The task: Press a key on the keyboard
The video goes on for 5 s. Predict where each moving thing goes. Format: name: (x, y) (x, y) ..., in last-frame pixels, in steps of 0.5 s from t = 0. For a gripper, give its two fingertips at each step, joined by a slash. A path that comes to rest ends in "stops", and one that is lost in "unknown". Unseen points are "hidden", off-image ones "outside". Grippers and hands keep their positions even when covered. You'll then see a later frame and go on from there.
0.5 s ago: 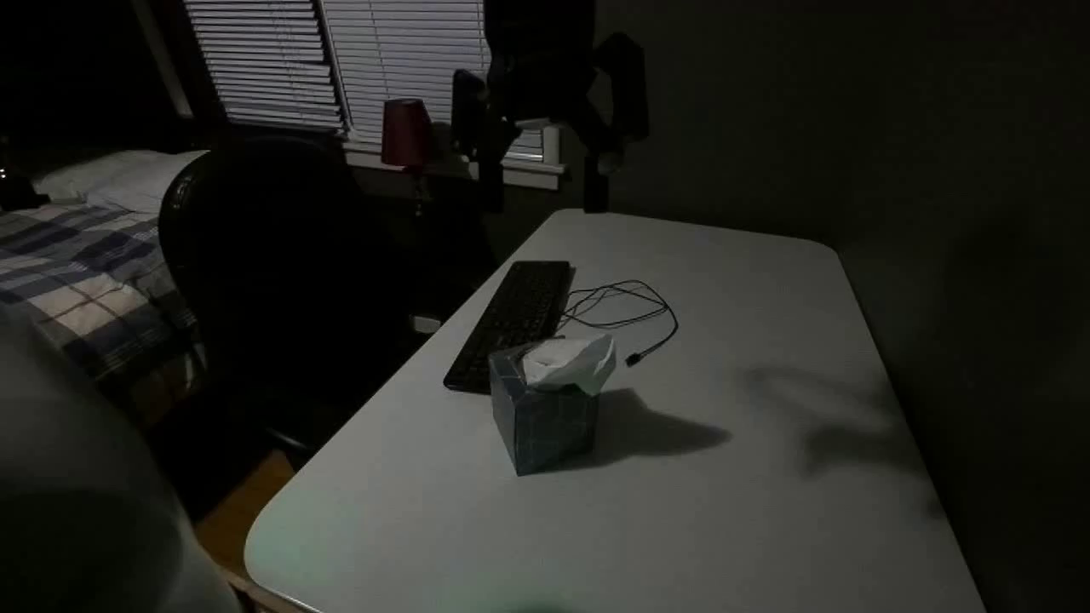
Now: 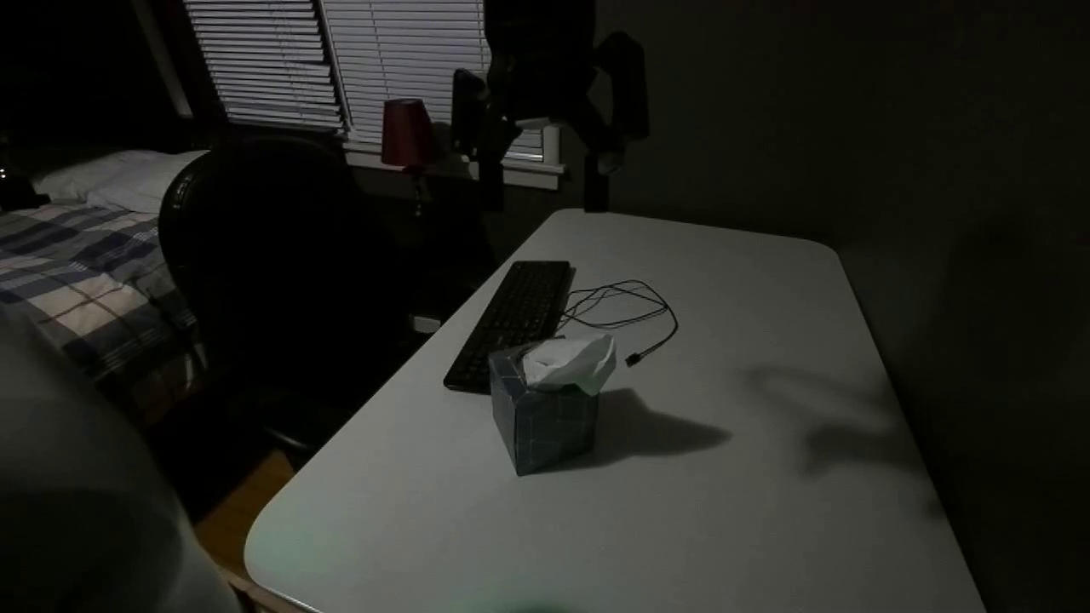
gripper: (597, 213)/(500, 214) (595, 211)/(499, 213) (543, 186)/(456, 190) (515, 177)/(439, 181) (504, 200)/(462, 200) (491, 245)/(487, 244) (497, 277)/(496, 277) (498, 278)/(498, 278) (493, 305)/(493, 305) (508, 321)/(508, 321) (511, 324)/(511, 324)

